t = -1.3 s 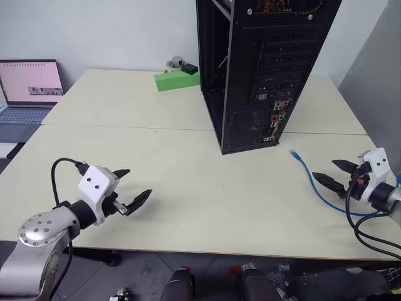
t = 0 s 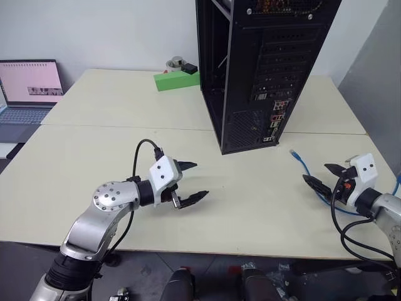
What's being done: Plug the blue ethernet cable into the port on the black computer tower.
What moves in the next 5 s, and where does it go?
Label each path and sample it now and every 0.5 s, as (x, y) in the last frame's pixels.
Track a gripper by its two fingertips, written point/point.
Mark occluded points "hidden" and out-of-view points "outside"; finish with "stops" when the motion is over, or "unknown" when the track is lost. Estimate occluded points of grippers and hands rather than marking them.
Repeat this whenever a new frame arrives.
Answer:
blue ethernet cable: (342, 207) (340, 206) (338, 205) (340, 199) (326, 193) (308, 191) (302, 191) (297, 199) (293, 204) stops
left gripper: (197, 165)/(209, 191) (221, 162)/(230, 191) (236, 156)/(245, 184) (234, 153)/(243, 180) (228, 160)/(235, 187) (230, 172)/(233, 192) (230, 179)/(232, 189) (229, 183)/(229, 189) (227, 181)/(225, 188) (226, 178)/(223, 186) (226, 177)/(222, 186)
right gripper: (324, 165)/(303, 175) (317, 163)/(296, 171) (309, 164)/(295, 168) (301, 164)/(296, 167) (277, 171)/(276, 174) (259, 178)/(258, 181) (255, 180)/(253, 183) (258, 172)/(256, 183) (247, 171)/(242, 188) (231, 177)/(224, 191) (223, 180)/(219, 188)

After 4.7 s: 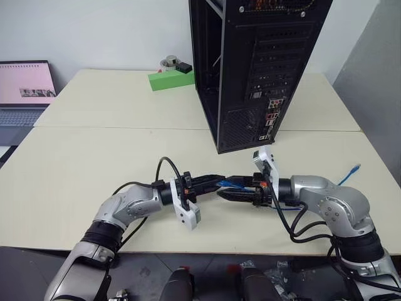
blue ethernet cable: (293, 204) (292, 204) (291, 204) (290, 205) (289, 207) (291, 208) (316, 194) (315, 184) (312, 183) (311, 183) (309, 181)
left gripper: (226, 177)/(222, 186) (226, 177)/(222, 186) (224, 176)/(221, 185) (224, 176)/(220, 185) (223, 175)/(220, 184) (210, 168)/(214, 186) (219, 149)/(242, 164) (219, 140)/(246, 152) stops
right gripper: (224, 179)/(217, 193) (222, 181)/(221, 186) (226, 181)/(224, 189) (228, 181)/(224, 189) (229, 182)/(224, 187) (236, 179)/(232, 184) (274, 144)/(271, 147) (278, 127)/(274, 129) (278, 126)/(274, 128) (277, 124)/(273, 126) (274, 123)/(271, 125)

